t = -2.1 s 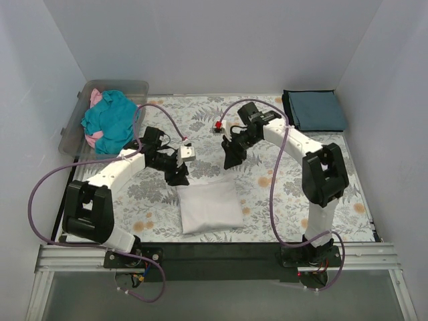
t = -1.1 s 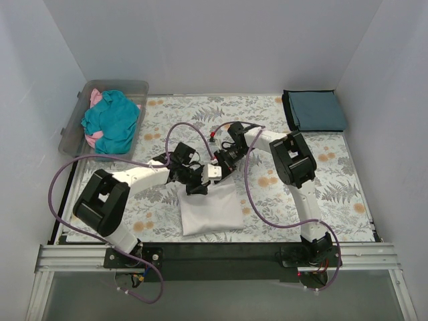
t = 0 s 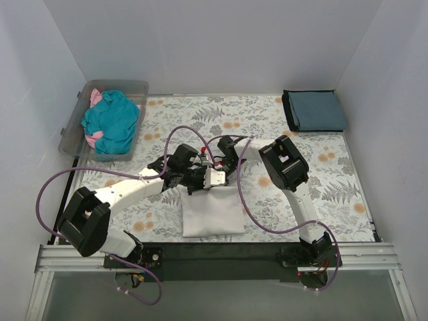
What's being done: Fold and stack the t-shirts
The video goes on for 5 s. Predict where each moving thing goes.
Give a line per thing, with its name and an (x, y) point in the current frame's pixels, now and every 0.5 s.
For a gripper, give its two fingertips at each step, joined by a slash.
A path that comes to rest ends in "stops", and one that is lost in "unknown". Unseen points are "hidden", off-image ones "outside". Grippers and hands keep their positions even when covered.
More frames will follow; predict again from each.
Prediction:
folded white t-shirt: (213, 211) (212, 204) (211, 198) (211, 195) (211, 193) (211, 193) (211, 193) (211, 193) (211, 193) (210, 191) (207, 187)
robot's left gripper: (210, 188)/(210, 189) (209, 182)/(209, 183) (209, 180)/(209, 182) (207, 165)/(207, 172) (181, 150)/(186, 155) (176, 170)/(183, 171) (178, 174)/(185, 174) (181, 174)/(184, 173) (181, 174)/(183, 174) (179, 168)/(179, 168) (178, 164)/(179, 164)
robot's right gripper: (208, 198)/(208, 198) (208, 195)/(208, 194) (205, 170)/(209, 163) (224, 144)/(230, 139) (230, 161)/(236, 157) (226, 168)/(232, 163) (228, 174)/(233, 170) (230, 173)/(230, 173) (230, 172)/(230, 172) (235, 168)/(235, 168) (236, 167)/(236, 167)

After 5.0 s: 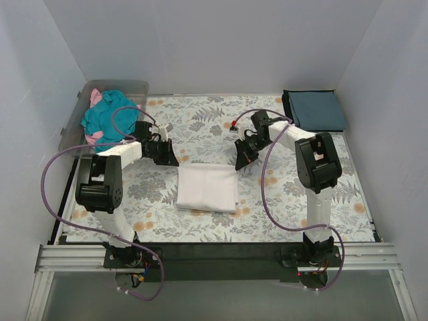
folded white t-shirt: (207, 187) (208, 180) (208, 179) (208, 179) (208, 179) (208, 179) (211, 176) (211, 176) stops
robot's left gripper: (178, 164)/(179, 164) (177, 154)/(183, 154) (187, 172)/(189, 172) (191, 197)/(194, 193) (188, 173)/(191, 172) (193, 171)/(196, 167) (201, 165)/(204, 163) (216, 200)/(220, 198) (206, 181)/(210, 179) (194, 189)/(198, 186) (213, 162)/(218, 169)
robot's right gripper: (236, 169)/(236, 169) (234, 159)/(238, 156) (223, 176)/(226, 173) (220, 197)/(223, 199) (220, 175)/(222, 173) (215, 167)/(218, 168) (221, 158)/(224, 158) (237, 162)/(241, 164) (223, 177)/(226, 177) (223, 189)/(227, 190) (248, 154)/(256, 153)

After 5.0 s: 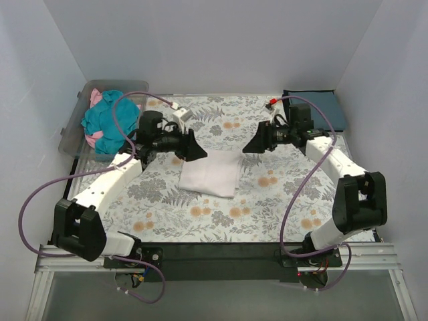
folded white t-shirt: (211, 173) (211, 173) (211, 173) (214, 173) (219, 175) (220, 176) (220, 176) (222, 176) (243, 142) (273, 118) (282, 106)
robot's left gripper: (203, 151)/(208, 155) (225, 191)/(227, 201) (233, 195)/(233, 200) (243, 188)/(243, 189) (247, 179)/(248, 180) (249, 179)/(250, 180) (250, 180)/(251, 181) (244, 176)/(247, 181) (209, 153)/(222, 167) (197, 163)/(213, 176) (197, 165)/(213, 178)
robot's right gripper: (242, 151)/(248, 149) (255, 169)/(266, 173) (254, 168)/(265, 174) (251, 168)/(260, 177) (244, 164)/(252, 175) (241, 166)/(248, 175) (238, 162)/(242, 169) (239, 162)/(239, 162) (257, 126)/(257, 126) (287, 98)/(287, 98) (292, 90)/(292, 90)

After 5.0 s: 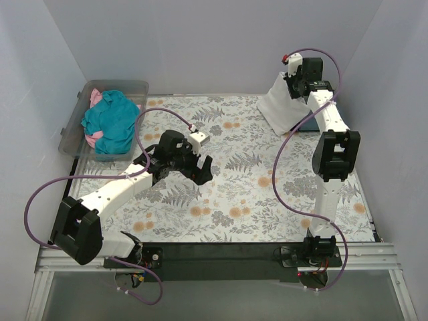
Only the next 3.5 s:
folded white t-shirt: (283, 106) (289, 96) (297, 94) (303, 97) (310, 100) (313, 103) (314, 105) (317, 105)
robot's left gripper: (197, 165)/(213, 178) (199, 166)/(214, 179) (199, 166)/(214, 179) (200, 168)/(215, 181) (199, 172)/(214, 185) (199, 174)/(214, 186) (201, 175)/(216, 186) (202, 167)/(217, 176)
robot's right gripper: (291, 91)/(291, 91) (298, 78)/(298, 78) (307, 79)/(307, 79) (320, 80)/(320, 80) (325, 86)/(325, 86) (328, 89)/(328, 89) (327, 96)/(338, 89) (328, 69)/(352, 62)

